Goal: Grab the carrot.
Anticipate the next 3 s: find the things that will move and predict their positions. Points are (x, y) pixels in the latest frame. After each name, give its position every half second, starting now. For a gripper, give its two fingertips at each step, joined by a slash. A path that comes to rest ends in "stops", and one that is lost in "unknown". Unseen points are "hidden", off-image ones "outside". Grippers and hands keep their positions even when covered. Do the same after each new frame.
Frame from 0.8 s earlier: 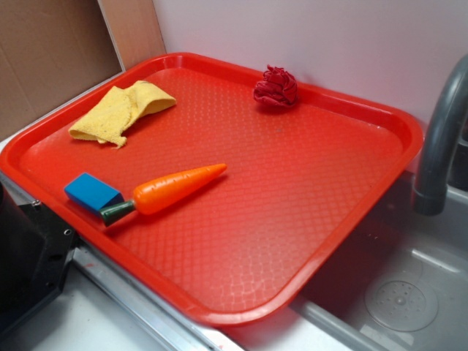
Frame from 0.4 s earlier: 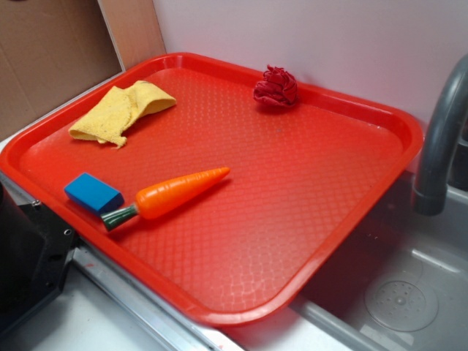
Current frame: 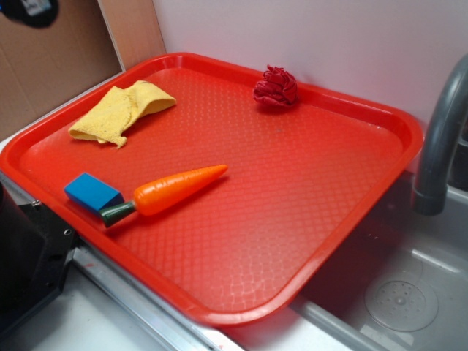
orange toy carrot: (165, 192) (166, 195) (166, 194) (166, 195) (165, 194) (152, 151) (134, 81)
robot's right gripper: (7, 10)/(47, 19) (74, 66)/(115, 78) (133, 120)/(171, 145) (169, 160)/(204, 191) (191, 180)/(214, 204) (185, 174)/(202, 189) (176, 85)/(201, 94)

